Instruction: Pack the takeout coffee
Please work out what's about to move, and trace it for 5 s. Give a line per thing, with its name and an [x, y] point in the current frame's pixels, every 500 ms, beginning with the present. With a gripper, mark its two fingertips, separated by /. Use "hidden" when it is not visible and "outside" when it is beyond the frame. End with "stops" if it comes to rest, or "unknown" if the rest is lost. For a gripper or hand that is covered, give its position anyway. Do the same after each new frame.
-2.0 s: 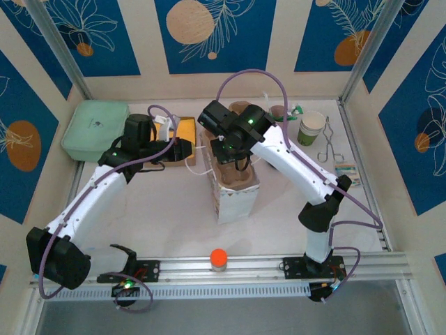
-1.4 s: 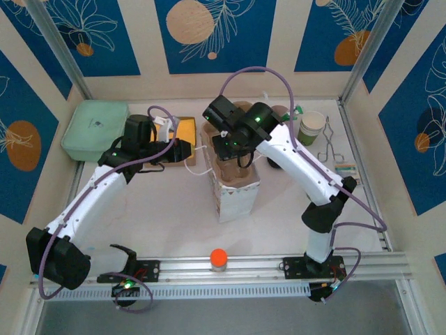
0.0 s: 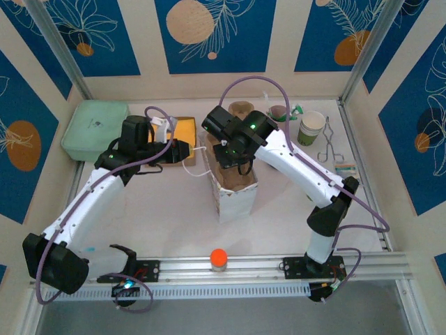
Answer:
brown cardboard cup carrier: [231, 162] [231, 166] [231, 168] [231, 170] [231, 172] [230, 174] [229, 177] [229, 181] [228, 185] [227, 188] [226, 188]
robot's right gripper: [227, 160]/[234, 158] [228, 165]/[236, 163] [228, 170]/[234, 168] [227, 176]/[234, 174] [228, 181]/[234, 179] [227, 185]/[233, 184] [228, 189]/[234, 188] [229, 191]/[234, 190] [228, 195]/[234, 194] [228, 196]/[234, 195] [221, 197]/[238, 194]

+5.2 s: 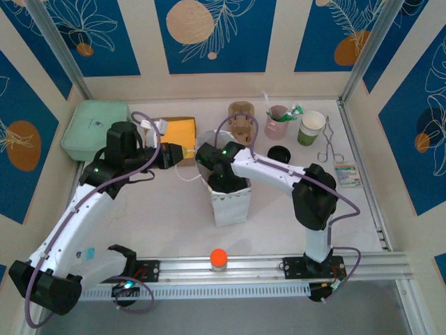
brown cardboard cup carrier: [225, 188] [225, 189] [225, 189] [224, 189] [221, 179] [223, 181] [225, 187] stops
robot's right gripper: [219, 193]/[238, 190] [213, 171]/[234, 167] [223, 144]/[246, 140] [237, 155]/[243, 153] [235, 151]/[235, 151] [235, 152]/[236, 151] [240, 150]/[240, 150] [241, 159]/[242, 159] [237, 155]/[245, 154] [233, 148]/[263, 144] [285, 152]/[317, 154]

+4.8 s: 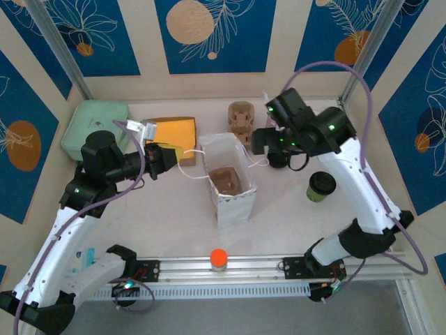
green coffee cup with black lid: [320, 187] [320, 187] [320, 187] [320, 187] [318, 186] [315, 183] [311, 180] [307, 177] stops
robot's right gripper: [260, 144]/[292, 141] [303, 171]/[333, 178] [311, 175]/[337, 182] [311, 176]/[337, 187] [310, 178]/[334, 189] [310, 177]/[330, 187] [299, 170]/[322, 181] [298, 164]/[323, 175] [294, 163]/[320, 164] [300, 164]/[324, 166] [301, 166]/[322, 168]

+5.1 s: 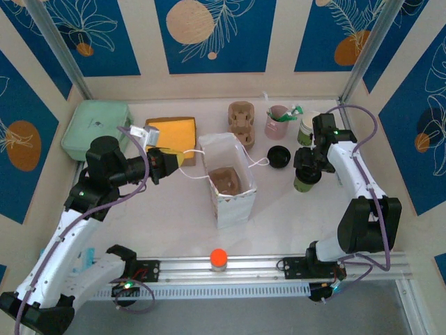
robot's right gripper: [302, 166]/[323, 168] [303, 171]/[320, 174] [305, 170]/[321, 176] [307, 167]/[321, 176] [302, 164]/[325, 179] [294, 162]/[318, 164] [300, 166]/[323, 164] [301, 167]/[324, 165] [301, 169]/[324, 167] [302, 170]/[322, 169] [301, 169]/[319, 170]

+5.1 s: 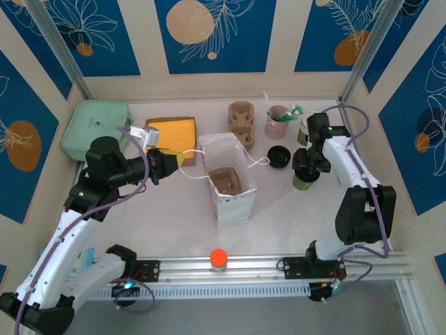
green coffee cup with black lid: [306, 175] [298, 173] stops
robot's right gripper: [299, 169]/[318, 170] [291, 166]/[310, 168] [286, 164]/[311, 167] [293, 162]/[320, 165] [290, 163]/[316, 169] [288, 169]/[314, 170] [287, 169]/[314, 170] [287, 169]/[314, 170] [288, 176]/[313, 177] [286, 178]/[311, 178] [285, 178]/[309, 179]

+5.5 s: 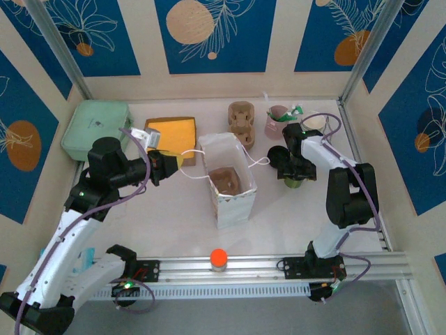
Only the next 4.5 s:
white paper bag: [229, 179] [229, 179] [229, 179] [229, 179] [229, 179] [230, 181] [229, 188] stops
green coffee cup with black lid: [297, 173] [285, 156] [273, 139] [249, 137] [228, 150] [227, 162] [226, 162] [220, 167] [224, 171] [228, 178]
robot's left gripper: [182, 157]/[183, 158] [180, 157]/[182, 157] [177, 142]/[186, 145] [189, 123]/[200, 128] [206, 129]/[215, 134] [209, 135]/[215, 139] [206, 142]/[213, 146] [202, 135]/[212, 141] [199, 139]/[208, 145] [200, 144]/[206, 148]
robot's right gripper: [286, 179]/[307, 179] [280, 166]/[302, 166] [279, 132]/[304, 132] [243, 138]/[267, 132] [218, 155]/[242, 146] [222, 169]/[245, 160] [219, 168]/[243, 158] [215, 172]/[238, 160] [219, 176]/[243, 164] [221, 184]/[244, 172]

